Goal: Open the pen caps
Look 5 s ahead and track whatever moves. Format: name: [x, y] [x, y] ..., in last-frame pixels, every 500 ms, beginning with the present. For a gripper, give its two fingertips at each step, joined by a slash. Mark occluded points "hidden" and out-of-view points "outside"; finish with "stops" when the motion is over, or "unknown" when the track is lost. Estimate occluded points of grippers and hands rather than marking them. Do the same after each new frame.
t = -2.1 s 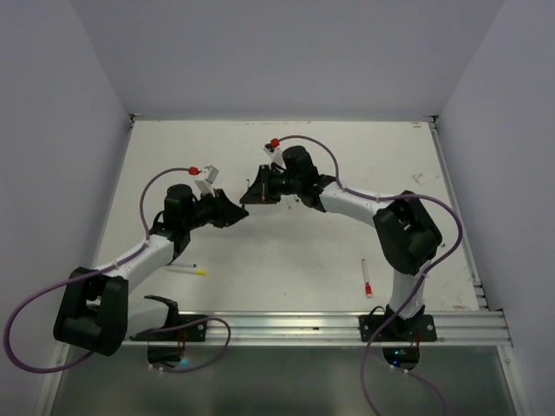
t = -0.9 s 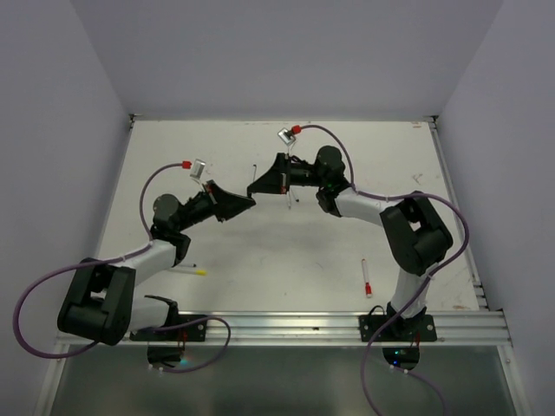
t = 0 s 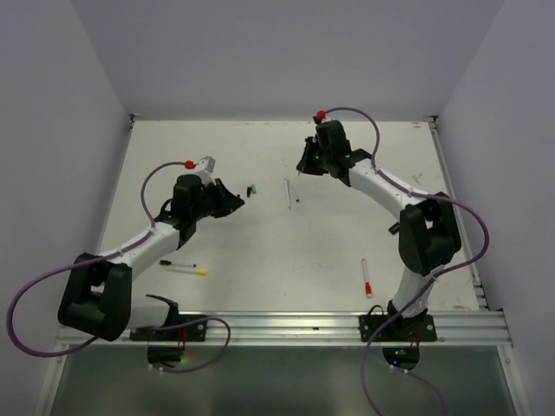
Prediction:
thin white pen body: [302, 166] [304, 185] [305, 192] [305, 192] [305, 192] [305, 192] [305, 192] [305, 192] [305, 192] [305, 192] hidden
white pen body with red tip: [365, 272] [365, 272] [365, 272] [365, 272] [365, 272] [365, 272] [365, 272] [364, 272] [353, 257] [318, 207] [289, 202]
red pen cap: [369, 290] [369, 290] [369, 290] [369, 290] [369, 290] [369, 290] [369, 290] [363, 290] [347, 275] [315, 224] [289, 218]
robot's left gripper: [242, 202]/[242, 201] [239, 197]/[240, 197] [236, 196]/[242, 194] [232, 195]/[245, 191] [223, 196]/[241, 191] [241, 202]/[258, 200] [247, 205]/[263, 203] [249, 206]/[265, 204] [248, 208]/[264, 207] [265, 209]/[278, 212] [279, 219]/[292, 223]
robot's right gripper: [300, 168]/[301, 168] [307, 197]/[308, 197] [304, 195]/[307, 195] [301, 196]/[308, 195] [322, 183]/[332, 183] [356, 249]/[367, 251] [359, 267]/[369, 270] [357, 269]/[366, 272] [358, 268]/[360, 269] [313, 200]/[315, 200] [288, 198]/[290, 198]

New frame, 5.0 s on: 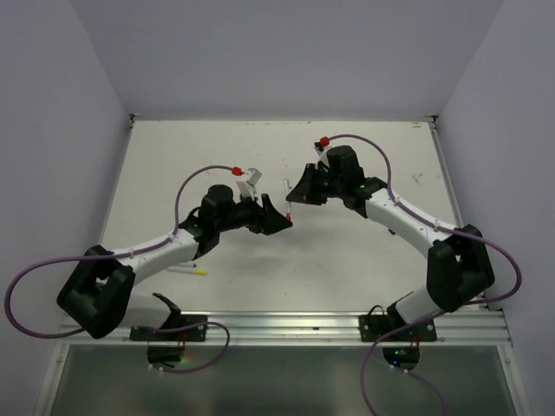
white pen body with red tip: [290, 202] [286, 199] [282, 195] [281, 191] [282, 191] [283, 185] [275, 187] [263, 203] [261, 194] [263, 189] [263, 185]
red pen cap: [289, 218] hidden [281, 213] [280, 209] [280, 209] [280, 203] [270, 205] [258, 219] [256, 214] hidden hidden
robot's left gripper: [279, 219]/[291, 222] [286, 218]/[296, 221] [290, 218]/[291, 218] [290, 214]/[290, 214] [292, 213]/[292, 213] [291, 217]/[291, 216] [275, 208]/[277, 208] [260, 219]/[262, 220] [260, 210]/[262, 211] [262, 209]/[264, 209] [265, 203]/[267, 204]
robot's right gripper: [288, 198]/[290, 198] [285, 194]/[286, 194] [281, 192]/[282, 192] [275, 186]/[275, 186] [285, 184]/[286, 184] [280, 186]/[280, 186] [291, 165]/[292, 166] [293, 162]/[300, 165] [262, 187]/[272, 189] [253, 199]/[254, 199] [255, 190]/[257, 191]

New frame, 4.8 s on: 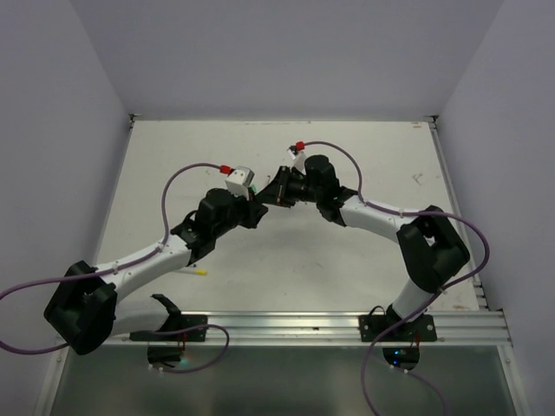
white pen body with red tip: [265, 188] [261, 179] [269, 180] [299, 160] [319, 174] [317, 186] [313, 189] [309, 190] [304, 189] hidden hidden
red pen cap: hidden hidden [262, 197] hidden hidden hidden hidden hidden [231, 199] stops
robot's left gripper: [266, 208]/[267, 209] [263, 201]/[264, 201] [265, 200]/[267, 201] [268, 226]/[269, 226] [228, 207]/[229, 207] [229, 199]/[231, 199] [226, 198]/[235, 197] [219, 196]/[236, 193] [188, 209]/[212, 195] [178, 265]/[195, 247] [174, 267]/[189, 248]
robot's right gripper: [257, 196]/[258, 196] [253, 188]/[253, 188] [262, 188]/[263, 188] [319, 148]/[320, 149] [315, 178]/[317, 179] [315, 189]/[317, 189] [311, 193]/[313, 193] [305, 193]/[315, 194] [281, 197]/[294, 195] [277, 218]/[290, 214] [277, 217]/[290, 212]

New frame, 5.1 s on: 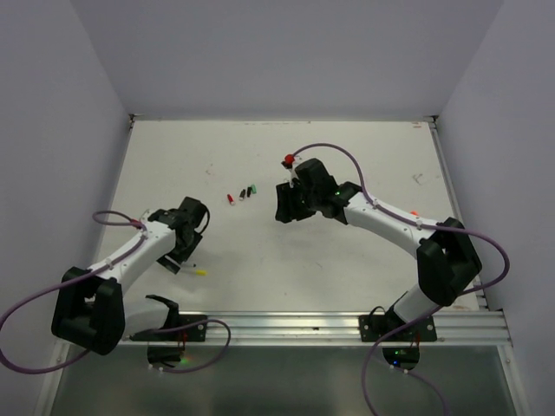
white pen body with black end: [183, 264] [183, 264] [183, 263] [181, 255] [184, 245] [227, 205] [255, 202] [262, 205] [265, 214] [266, 220] [263, 219]
black pen cap: hidden [165, 263] hidden hidden hidden [222, 189] [254, 183] [263, 186] [264, 195] [263, 202] [261, 202]
white pen with yellow cap: [186, 270] [185, 273] [185, 279] [181, 303] [180, 308] stops
robot's left gripper: [174, 267]/[189, 247] [176, 263]/[189, 245] [177, 267]/[189, 250] [184, 256]/[185, 255] [187, 244]/[187, 244] [229, 210]/[229, 210] [255, 208]/[255, 208] [262, 211]/[262, 211] [251, 206]/[264, 206] [251, 200]/[261, 199] [258, 199]/[264, 198]
robot's right gripper: [277, 217]/[290, 213] [277, 218]/[290, 214] [277, 219]/[290, 215] [277, 218]/[290, 214] [277, 218]/[290, 214] [259, 220]/[269, 218] [260, 197]/[265, 198] [256, 199]/[259, 200] [261, 210]/[261, 210] [260, 217]/[261, 217] [257, 217]/[258, 217]

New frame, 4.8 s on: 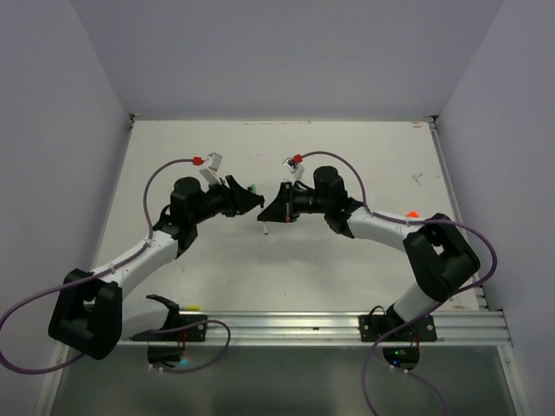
white pen body with black end: [264, 219] [263, 218] [266, 221] [279, 212] [303, 194] [314, 192] stops
black pen cap: [262, 202] [260, 201] [245, 186] [233, 182] [228, 196] [227, 206] stops
robot's left gripper: [254, 199]/[263, 198] [262, 196]/[262, 196] [256, 189]/[256, 189] [234, 168]/[235, 168] [229, 197]/[230, 197] [227, 204]/[227, 203] [216, 201]/[229, 194] [196, 186]/[216, 176] [162, 187]/[185, 167] [146, 196]/[166, 170] [140, 202]/[157, 174]
robot's right gripper: [258, 217]/[259, 217] [257, 216]/[258, 216] [260, 207]/[261, 206] [268, 222]/[269, 222] [305, 188]/[307, 188] [313, 190]/[314, 190] [307, 187]/[316, 187] [303, 183]/[316, 183] [247, 248]/[248, 247] [213, 292]/[216, 287] [199, 308]/[202, 300]

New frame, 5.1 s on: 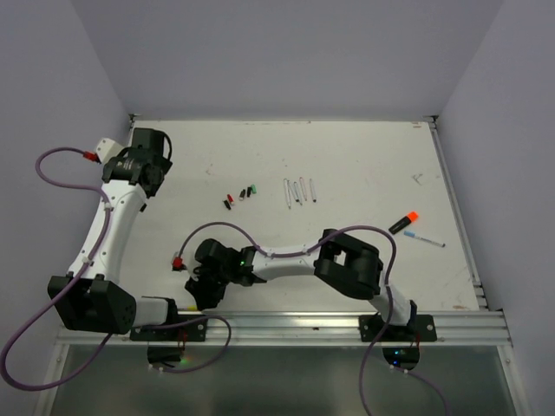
white pen with yellow cap: [179, 308] [179, 308] [179, 308] hidden hidden [179, 309] hidden [176, 287] stops
robot's left gripper: [139, 200]/[156, 172] [141, 198]/[158, 170] [142, 199]/[160, 171] [143, 198]/[161, 170] [144, 198]/[162, 171] [144, 199]/[163, 172] [146, 197]/[164, 170] [145, 196]/[163, 169] [149, 229]/[169, 206] [141, 216]/[160, 190] [138, 210]/[157, 182]
robot's right gripper: [199, 307]/[201, 299] [195, 303]/[197, 294] [198, 304]/[200, 298] [190, 310]/[190, 310] [187, 316]/[187, 315] [178, 310]/[178, 310] [180, 300]/[180, 300] [193, 263]/[193, 263] [204, 272]/[210, 266] [190, 279]/[199, 265] [180, 276]/[185, 257]

